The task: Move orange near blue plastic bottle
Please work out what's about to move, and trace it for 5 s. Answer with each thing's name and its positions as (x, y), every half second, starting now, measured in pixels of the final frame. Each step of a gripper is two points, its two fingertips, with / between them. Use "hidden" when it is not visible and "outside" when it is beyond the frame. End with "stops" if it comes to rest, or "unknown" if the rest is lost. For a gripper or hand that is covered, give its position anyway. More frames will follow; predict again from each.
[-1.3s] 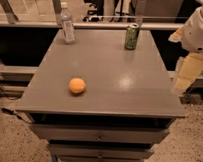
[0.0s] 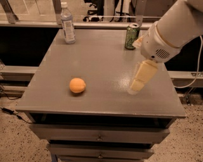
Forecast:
orange: (77, 85) (77, 85) (77, 85) (77, 85) (77, 85) (77, 87) (79, 85) (83, 77) (83, 67) (82, 56) (82, 45)
white robot gripper with yellow fingers: (131, 93)/(133, 45) (113, 96)/(117, 51) (95, 98)/(102, 56) (79, 102)/(89, 62) (70, 102)/(80, 69) (69, 95)/(75, 76) (71, 91)/(75, 77) (74, 83)/(78, 69) (75, 73)/(79, 60) (75, 61)/(79, 49) (75, 49)/(80, 38)

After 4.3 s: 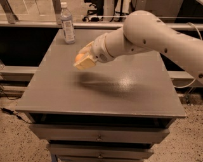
orange: (82, 60) (82, 48) (83, 42) (84, 37) (83, 37) (81, 38) (79, 39) (78, 40) (76, 41) (75, 42) (78, 41)
white robot gripper with yellow fingers: (75, 65)/(79, 53) (75, 53)/(80, 41) (76, 46)/(81, 35) (77, 41)/(83, 31) (76, 39)/(82, 31) (74, 40)/(80, 31) (72, 40)/(78, 33) (71, 41)/(78, 33) (69, 45)/(83, 31) (67, 49)/(88, 28) (70, 50)/(91, 27)

